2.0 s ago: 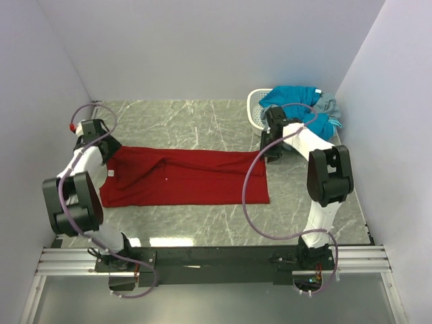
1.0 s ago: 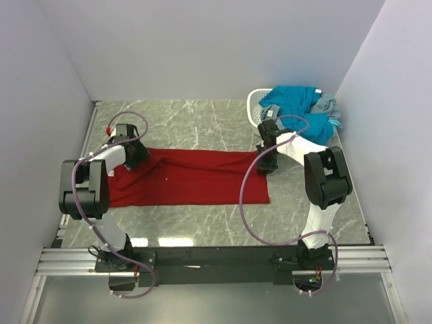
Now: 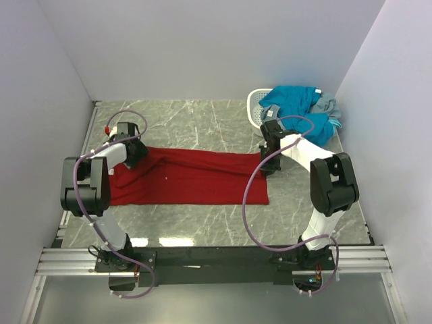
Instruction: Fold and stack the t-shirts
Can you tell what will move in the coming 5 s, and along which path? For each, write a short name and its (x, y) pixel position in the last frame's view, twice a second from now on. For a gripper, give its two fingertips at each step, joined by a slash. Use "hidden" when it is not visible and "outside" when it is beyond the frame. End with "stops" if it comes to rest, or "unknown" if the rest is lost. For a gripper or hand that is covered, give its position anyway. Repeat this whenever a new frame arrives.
robot's left gripper: (135, 164)/(145, 155) (134, 162)/(144, 153) (138, 160)/(148, 152) (141, 157)/(143, 155) (140, 155)/(140, 155) (143, 165)/(143, 165) (148, 177)/(148, 177) (154, 184)/(159, 180) (132, 185)/(143, 173) (110, 194)/(119, 180) (113, 192)/(122, 179)
robot's right gripper: (263, 176)/(263, 176) (262, 179)/(266, 179) (261, 172)/(265, 173) (261, 175)/(265, 176) (260, 172)/(265, 173) (259, 173)/(263, 173) (256, 175)/(260, 175) (254, 177)/(258, 177) (235, 171)/(239, 170) (179, 172)/(185, 170) (158, 185)/(164, 182)

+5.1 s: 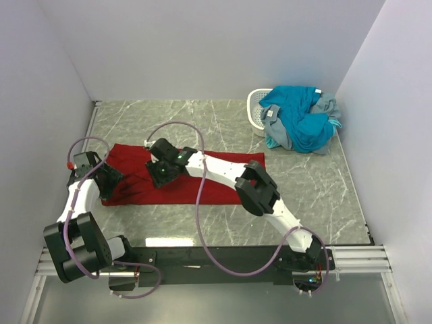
robot's left gripper: (114, 192)/(123, 179) (116, 192)/(124, 180) (117, 193)/(125, 181) (117, 193)/(125, 181) (117, 193)/(125, 181) (122, 190)/(131, 180) (120, 194)/(129, 184) (120, 195)/(129, 185) (120, 195)/(129, 185) (122, 196)/(130, 187) (126, 194)/(128, 191)
robot's right gripper: (155, 187)/(162, 183) (153, 183)/(160, 178) (154, 181)/(159, 178) (159, 181)/(159, 181) (162, 180)/(162, 180) (166, 184)/(168, 183) (165, 178)/(170, 175) (164, 187)/(170, 184) (166, 189)/(172, 186) (164, 181)/(164, 181) (168, 185)/(168, 185)

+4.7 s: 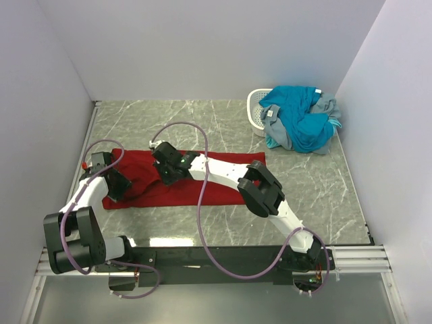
red t-shirt: (185, 178) (185, 178) (185, 178) (185, 178) (185, 178) (185, 178) (185, 177) (188, 171) stops
robot's left gripper: (123, 196)/(130, 188) (127, 192)/(127, 192) (126, 193)/(126, 193) (124, 198)/(124, 198) (119, 205)/(123, 196) (119, 191)/(128, 175) (145, 177)/(154, 165) (149, 163)/(158, 151) (150, 144)/(160, 135) (151, 140)/(163, 131) (142, 156)/(154, 145)
robot's right gripper: (164, 182)/(164, 182) (168, 185)/(168, 185) (171, 186)/(171, 186) (172, 185)/(172, 185) (173, 188)/(176, 185) (207, 150)/(214, 147) (241, 151)/(247, 151) (240, 162)/(245, 162) (236, 172)/(241, 173) (227, 186)/(233, 186) (228, 186)/(233, 185)

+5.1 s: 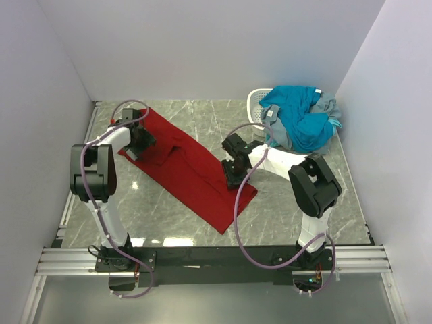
robot's left gripper: (142, 158)/(153, 147) (143, 149)/(155, 139) (150, 142)/(164, 137) (166, 135)/(181, 132) (169, 131)/(185, 127) (152, 162)/(171, 157) (145, 193)/(163, 185) (147, 207)/(166, 199) (151, 227)/(161, 221) (155, 238)/(164, 233) (164, 238)/(167, 236)
robot's right gripper: (229, 189)/(234, 187) (221, 194)/(226, 193) (205, 213)/(210, 212) (195, 218)/(200, 217) (199, 210)/(208, 209) (217, 219)/(225, 218) (216, 225)/(224, 225) (221, 229)/(221, 229) stops

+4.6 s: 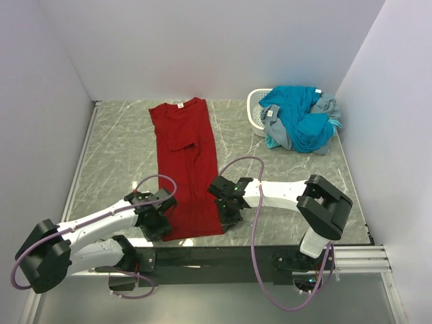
red t-shirt: (187, 168) (188, 168) (188, 167) (189, 165) (188, 155) (187, 149) stops
robot's left gripper: (157, 239)/(166, 234) (167, 237)/(167, 237) (166, 239)/(166, 239) (170, 219)/(170, 219) (166, 187)/(166, 187) (164, 168)/(164, 168) (162, 161)/(162, 161) (149, 161)/(159, 149) (150, 187)/(161, 176) (151, 195)/(162, 184) (157, 196)/(166, 188)
robot's right gripper: (223, 230)/(223, 230) (223, 231)/(223, 231) (230, 231)/(230, 231) (226, 209)/(226, 209) (219, 178)/(219, 178) (218, 158)/(218, 158) (216, 154)/(216, 154) (214, 152)/(222, 151) (220, 176)/(228, 175) (218, 184)/(224, 183) (219, 185)/(221, 185)

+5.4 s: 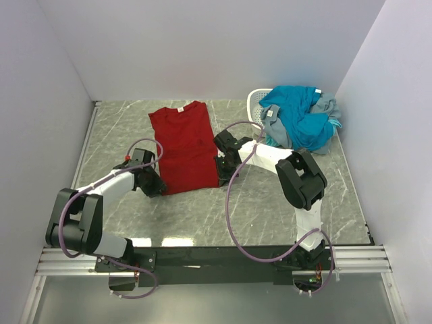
red t-shirt: (186, 146) (185, 147) (185, 149) (185, 156) (189, 166) (192, 173) (192, 171) stops
robot's left gripper: (161, 193)/(166, 190) (164, 191)/(164, 191) (159, 193)/(159, 193) (157, 196)/(157, 196) (154, 202)/(154, 202) (157, 193)/(157, 193) (160, 176)/(160, 176) (157, 161)/(157, 161) (155, 160)/(155, 160) (141, 161)/(155, 150) (154, 180)/(167, 170)
robot's right gripper: (220, 185)/(220, 185) (220, 185)/(220, 185) (221, 184)/(221, 184) (223, 181)/(223, 181) (231, 198)/(231, 198) (232, 186)/(232, 186) (227, 157)/(227, 157) (219, 143)/(219, 143) (215, 142)/(215, 142) (214, 140)/(223, 139) (211, 169)/(219, 168)

